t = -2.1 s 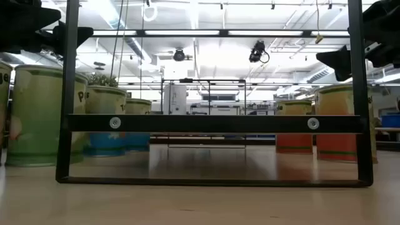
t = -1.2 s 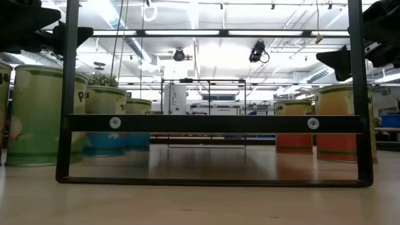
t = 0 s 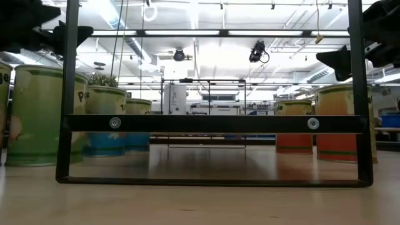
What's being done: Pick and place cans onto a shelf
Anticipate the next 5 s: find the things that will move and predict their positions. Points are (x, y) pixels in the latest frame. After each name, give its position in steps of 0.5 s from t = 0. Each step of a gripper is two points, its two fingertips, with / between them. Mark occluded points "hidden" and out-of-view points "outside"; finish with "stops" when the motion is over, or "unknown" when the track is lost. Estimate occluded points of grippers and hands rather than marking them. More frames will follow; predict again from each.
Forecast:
orange pineapple can: (294, 127) (294, 127) (294, 127) (294, 127) (294, 127) (293, 127) (291, 127) (288, 127) (281, 117) (250, 81) (233, 101)
robot's left gripper: (92, 30)/(59, 9) (89, 1)/outside outside outside outside outside outside outside outside stops
robot's right gripper: (345, 33)/(315, 58) (320, 24)/(308, 40) (307, 22)/(310, 38) (287, 47)/(289, 60) (279, 76)/(278, 81) (324, 94)/(314, 95) (310, 117)/(299, 117) (289, 116)/(281, 117) (285, 109)/(276, 110) (246, 69)/(240, 73) (229, 93)/(224, 96)

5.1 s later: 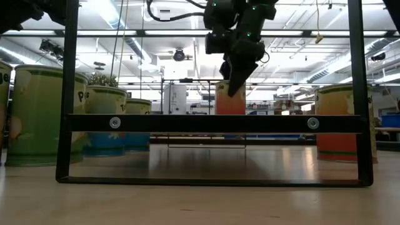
orange pineapple can: (346, 124) (346, 124) (346, 124) (346, 124) (346, 124) (346, 124) (346, 124) (346, 124) (347, 124) (335, 112) (272, 63)
robot's right gripper: (230, 95)/(225, 98) (232, 89)/(229, 88) (208, 80)/(209, 77) (215, 87)/(216, 79) (215, 78)/(215, 70) (246, 50)/(241, 59) (298, 85)/(294, 95) (301, 86)/(309, 95) (330, 106)/(333, 111) (340, 107)/(338, 110) (270, 46)/(273, 57)

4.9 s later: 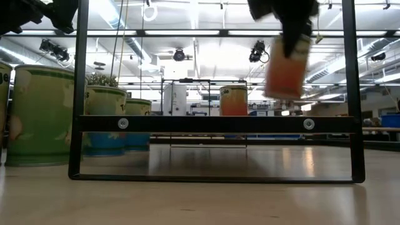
orange pineapple can: (288, 67) (212, 45) (189, 91) (194, 103) (194, 104) (193, 105) stops
robot's right gripper: (287, 56)/(289, 65) (213, 38)/(214, 48) (194, 84)/(192, 87) (198, 96)/(195, 94) (200, 94)/(198, 88) (197, 94)/(195, 93) (197, 94)/(196, 85) (195, 58)/(198, 63) (237, 36)/(232, 44) (322, 32)/(321, 42) outside

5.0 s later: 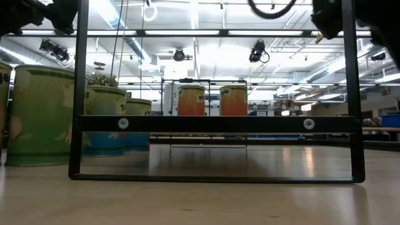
orange corn can: hidden hidden hidden hidden hidden (302, 77) (262, 80) stops
robot's right gripper: outside outside outside outside outside (304, 53)/(305, 66) (268, 56)/(263, 68) (267, 57)/(253, 73) (266, 49)/(252, 70) (257, 16)/(248, 36) (384, 26)/(357, 44)

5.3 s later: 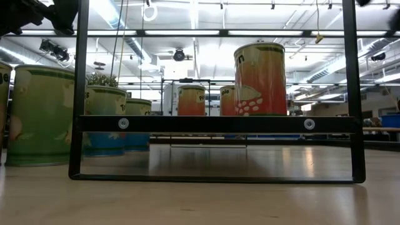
green oranges can: hidden (391, 125) (361, 134) (362, 135) (355, 136) (349, 136) (345, 136) (314, 104) (283, 72) (263, 59) (257, 74)
robot's right gripper: outside outside (374, 76)/(369, 82) (381, 73)/(370, 85) (374, 115)/(355, 113) (374, 134)/(361, 126) (369, 149)/(358, 137) (369, 120)/(357, 113) (319, 43)/(317, 49) (276, 54)/(271, 61) (250, 58)/(246, 70)

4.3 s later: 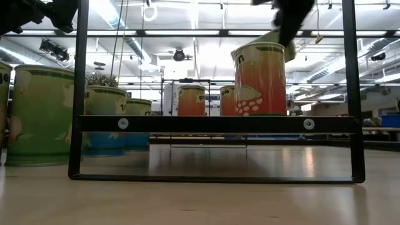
orange corn can: (261, 82) (261, 82) (261, 82) (261, 82) (261, 82) (261, 82) (258, 82) (252, 82) stops
green oranges can: (265, 53) (259, 68) (253, 83) (274, 95) (307, 104) (299, 113) (299, 113) (308, 108) (360, 113) (387, 122) (391, 125)
black metal shelf: (214, 114) (214, 114) (214, 114) (214, 114) (214, 114) (214, 114) (211, 114) (203, 113) stops
robot's right gripper: (281, 49)/(279, 56) (252, 53)/(249, 65) (250, 60)/(246, 71) (295, 73)/(287, 81) (326, 94)/(315, 99) (312, 99)/(304, 103) (303, 102)/(296, 106) (326, 93)/(316, 97) (378, 92)/(361, 98) outside (394, 108)/(374, 108)

